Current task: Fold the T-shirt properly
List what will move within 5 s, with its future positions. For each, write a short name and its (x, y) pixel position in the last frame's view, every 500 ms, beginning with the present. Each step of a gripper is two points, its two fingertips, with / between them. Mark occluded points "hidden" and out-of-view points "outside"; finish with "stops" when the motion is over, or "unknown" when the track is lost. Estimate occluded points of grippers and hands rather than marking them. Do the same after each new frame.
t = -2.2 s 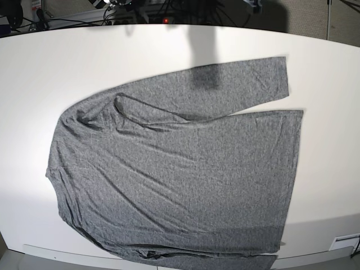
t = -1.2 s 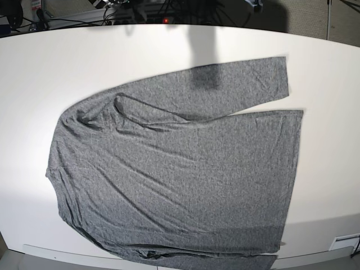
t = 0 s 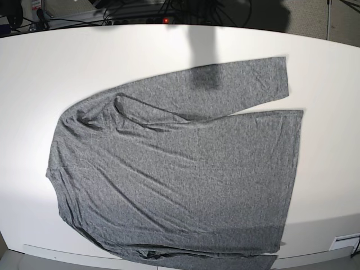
grey long-sleeved T-shirt: (180, 168) (180, 168) (180, 168) (180, 168) (180, 168) (180, 168) (180, 168) (180, 169) (180, 171) (180, 175) (179, 180)
robot's left gripper: outside (286, 42)/(280, 37) (261, 68)/(252, 53) (256, 65)/(248, 50) (250, 53)/(250, 53) (250, 52)/(250, 52) (250, 52)/(250, 52) (250, 52)/(250, 52) (250, 52)/(250, 52) (249, 52)/(249, 52) (275, 93)/(274, 93)
robot's right gripper: outside (72, 38)/(69, 42) (71, 49)/(59, 65) (71, 49)/(59, 65) (75, 52)/(63, 69) (74, 74)/(65, 92) (88, 77)/(84, 93) (92, 94)/(91, 109) (78, 103)/(77, 107) (76, 105)/(76, 106) (72, 133)/(72, 134)

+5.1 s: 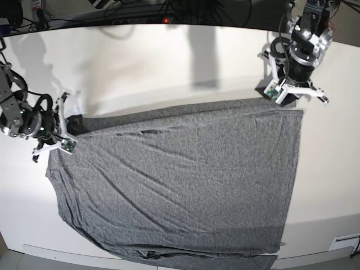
robot's left gripper: (277, 102)/(277, 102) (277, 139)/(277, 139) (277, 153)/(277, 152) (284, 158)/(274, 150) (305, 158)/(296, 149) (284, 117)/(280, 105) (284, 112)/(281, 101) (280, 100)/(280, 100) (268, 106)/(268, 105) stops
robot's right gripper: (77, 133)/(77, 134) (82, 138)/(82, 138) (88, 149)/(87, 150) (91, 149)/(82, 160) (82, 158)/(73, 169) (79, 146)/(71, 157) (79, 138)/(71, 149) (79, 138)/(71, 150) (73, 123)/(66, 136) (85, 121)/(79, 134) (88, 124)/(83, 138)

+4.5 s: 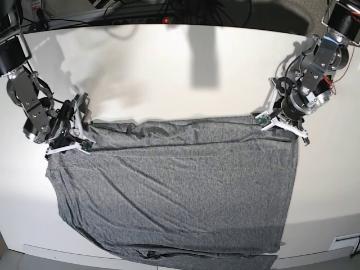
grey long-sleeved T-shirt: (177, 187) (177, 187) (178, 187) (178, 191) (178, 199) (178, 205) (179, 206) (179, 208) (179, 208) (178, 207) (177, 203)
robot's left gripper: (269, 106)/(269, 105) (269, 106)/(269, 105) (270, 106)/(270, 105) (281, 143)/(281, 142) (289, 162)/(289, 161) (284, 177)/(284, 176) (284, 181)/(283, 181) (301, 188)/(292, 184) (283, 179)/(282, 179) (273, 174)/(273, 174) (268, 162)/(268, 162)
robot's right gripper: (85, 121)/(79, 134) (88, 124)/(83, 138) (91, 131)/(91, 132) (77, 138)/(77, 139) (81, 158)/(80, 159) (82, 177)/(82, 178) (85, 185)/(85, 186) (80, 197)/(70, 204) (74, 191)/(73, 191) (75, 174)/(75, 174) (64, 158)/(63, 158)

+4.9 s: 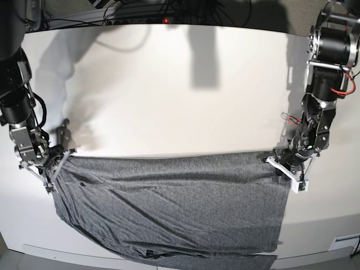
grey long-sleeved T-shirt: (177, 206) (178, 193) (180, 173) (182, 144) (183, 124) (182, 118) stops
robot's left gripper: (268, 164)/(268, 164) (266, 143)/(266, 143) (288, 120)/(288, 120) (304, 87)/(304, 87) (307, 65)/(307, 65) (304, 65)/(304, 65) (303, 76)/(303, 76) (335, 133)/(323, 130) (322, 181)/(313, 181) (305, 178)/(296, 178) (296, 171)/(287, 171)
robot's right gripper: (64, 162)/(64, 162) (65, 144)/(65, 144) (80, 111)/(79, 111) (78, 72)/(78, 72) (75, 51)/(75, 52) (66, 48)/(65, 49) (54, 70)/(54, 70) (63, 109)/(46, 116) (66, 117)/(49, 124) stops

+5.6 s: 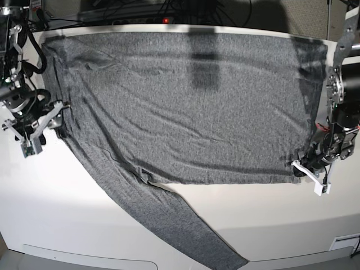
robot's right gripper: (67, 143)/(49, 149) (85, 187)/(70, 192) (102, 189)/(88, 195) (108, 179)/(94, 184) (106, 174)/(102, 176) (105, 190)/(90, 195) (102, 180)/(87, 185) (106, 170)/(98, 172) (104, 172)/(103, 173) (99, 188)/(99, 189) (100, 179)/(99, 179)

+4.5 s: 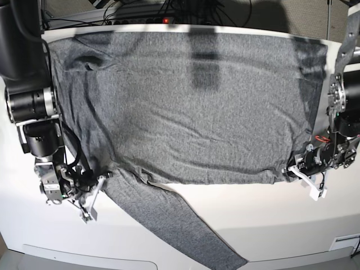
grey long-sleeved T-shirt: (181, 116) (181, 116) (181, 117) (183, 117) (184, 117) (184, 107) (178, 99) (176, 97) stops
robot's left gripper: (285, 173)/(285, 173) (283, 170)/(283, 170) (286, 173)/(286, 173) (306, 186)/(306, 186) (314, 170)/(313, 170) (336, 150)/(335, 150) (333, 118)/(332, 118) (331, 108)/(330, 108) (348, 110)/(329, 109) (348, 110)/(329, 109) (345, 109)/(326, 109)
robot's right gripper: (99, 188)/(99, 189) (100, 179)/(99, 179) (81, 158)/(80, 158) (80, 158)/(79, 159) (80, 157)/(79, 157) (69, 143)/(69, 143) (61, 107)/(60, 108) (63, 94)/(62, 95) (68, 106)/(54, 111) (86, 177)/(72, 179) (111, 196)/(97, 197)

